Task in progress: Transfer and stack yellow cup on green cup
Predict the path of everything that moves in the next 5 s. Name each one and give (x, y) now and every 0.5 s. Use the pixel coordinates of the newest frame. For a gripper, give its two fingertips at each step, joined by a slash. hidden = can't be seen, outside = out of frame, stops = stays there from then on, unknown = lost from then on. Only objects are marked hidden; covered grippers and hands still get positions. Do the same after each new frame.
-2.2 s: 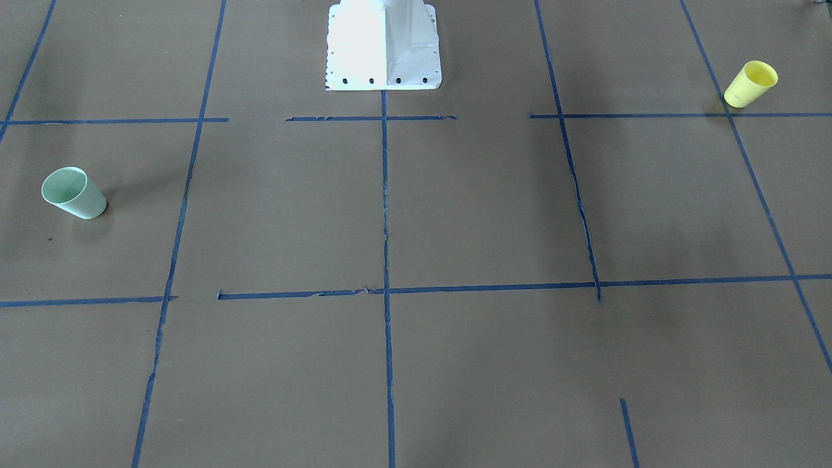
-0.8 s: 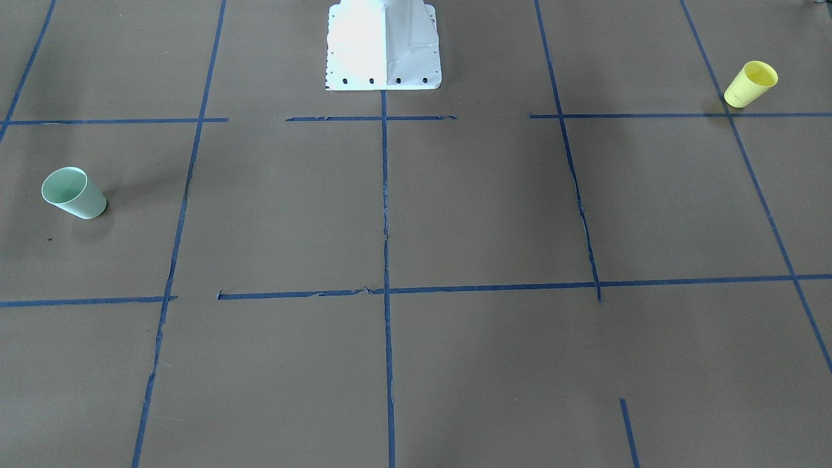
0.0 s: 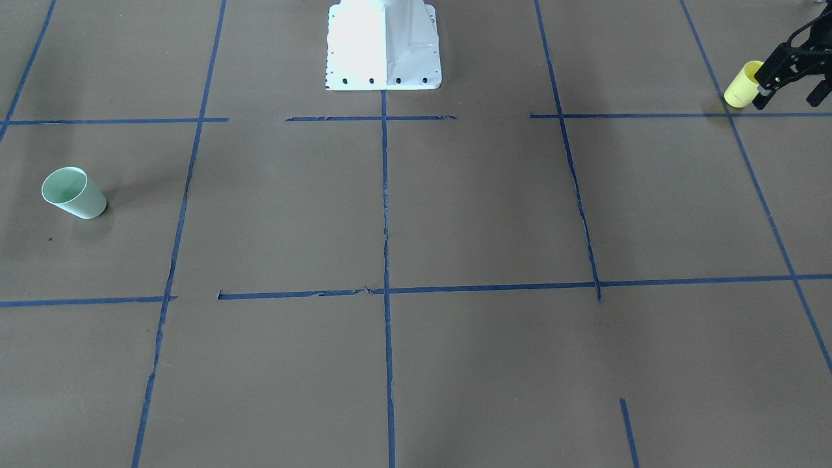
yellow cup: (750, 85) (750, 85) (750, 85) (750, 85) (750, 85) (750, 85) (750, 85) (750, 85) (755, 85) (762, 86) (770, 87)
robot's left gripper: (807, 105)/(758, 107) (776, 112)/(731, 126) (778, 106)/(740, 130) (771, 96)/(749, 128) (737, 70)/(731, 104) (719, 51)/(724, 83) (731, 61)/(738, 91) (742, 68)/(748, 98) (751, 72)/(757, 102) (762, 77)/(767, 99) (775, 81)/(780, 104)

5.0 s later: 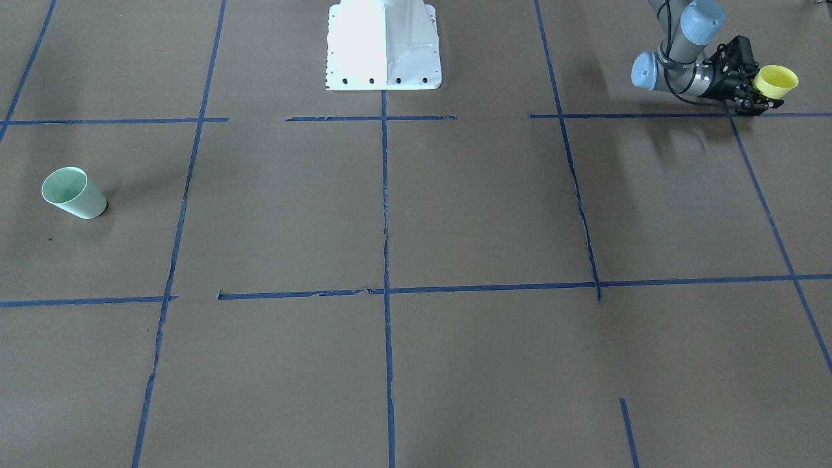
yellow cup: (770, 87) hidden hidden hidden (826, 261) (742, 267) (617, 277) (491, 286) (458, 266) (426, 246) (412, 238)
robot's left gripper: (775, 81)/(780, 104) (827, 100)/outside outside outside outside (810, 298)/(772, 320) (643, 305)/(591, 313) (519, 309)/(469, 312) (463, 284)/(414, 288) (442, 266)/(396, 269) (437, 263)/(392, 266)
robot's right gripper: outside outside outside outside outside outside outside outside (31, 206)/outside (141, 197)/(77, 204) (268, 204)/(201, 208)

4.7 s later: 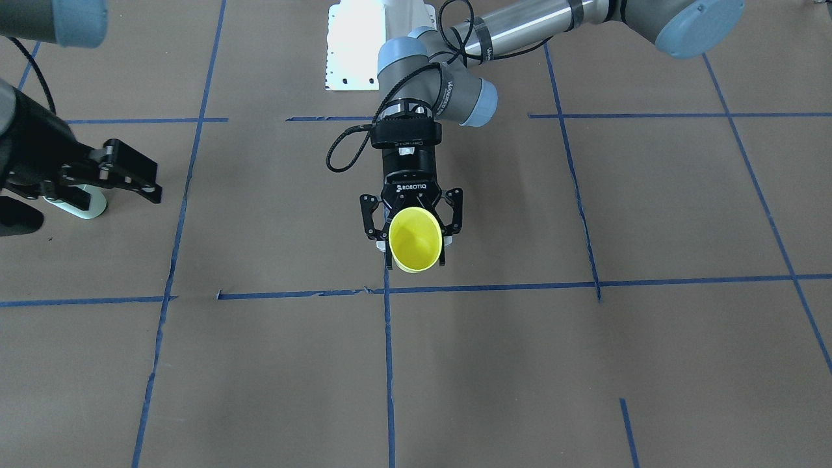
robot's right gripper: (183, 198)/(118, 204) (306, 210)/(237, 212) (392, 222)/(323, 222) (397, 222)/(336, 227) (399, 232)/(349, 238) (405, 237)/(360, 244) (400, 238)/(370, 243) (395, 239)/(373, 243) (391, 239)/(379, 241) (389, 238)/(387, 238) (398, 235)/(397, 235)

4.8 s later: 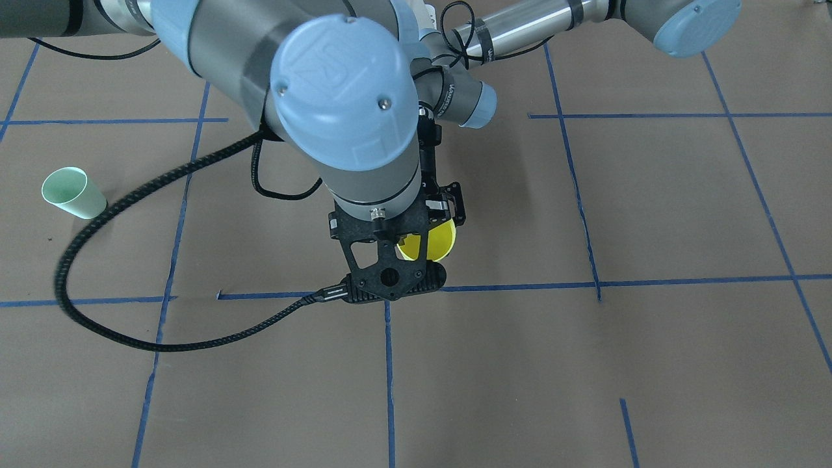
yellow cup: (426, 234) (364, 245) (302, 256) (232, 250) (150, 207) (68, 164) (46, 166) (42, 171) (45, 177) (53, 183) (61, 189)
robot's left gripper: (445, 255)/(385, 257) (449, 255)/(390, 258) (462, 261)/(404, 265) (494, 291)/(431, 289) (523, 316)/(459, 303) (554, 313)/(496, 297) (560, 297)/(505, 281) stops
robot's right gripper: (394, 237)/(393, 237) (388, 235)/(386, 236) (300, 267)/(298, 267) (192, 250)/(191, 250) (93, 203)/(91, 204) (40, 165)/(38, 166) (21, 168)/(20, 169) (16, 174)/(15, 174) (16, 175)/(15, 175) (17, 175)/(16, 175) (34, 167)/outside

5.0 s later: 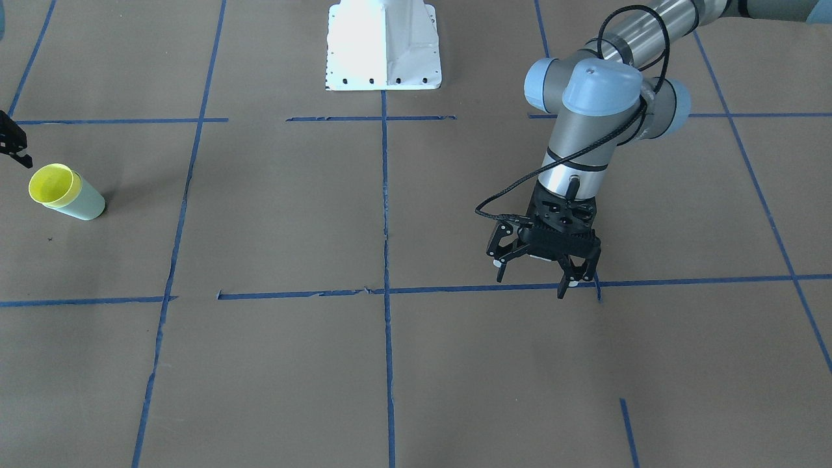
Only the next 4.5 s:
robot's left gripper: (557, 294)/(502, 279) (565, 292)/(511, 277) (638, 294)/(580, 274) (788, 281)/(727, 253) outside outside outside outside stops
robot's right gripper: (34, 167)/outside (15, 159)/outside outside outside stops

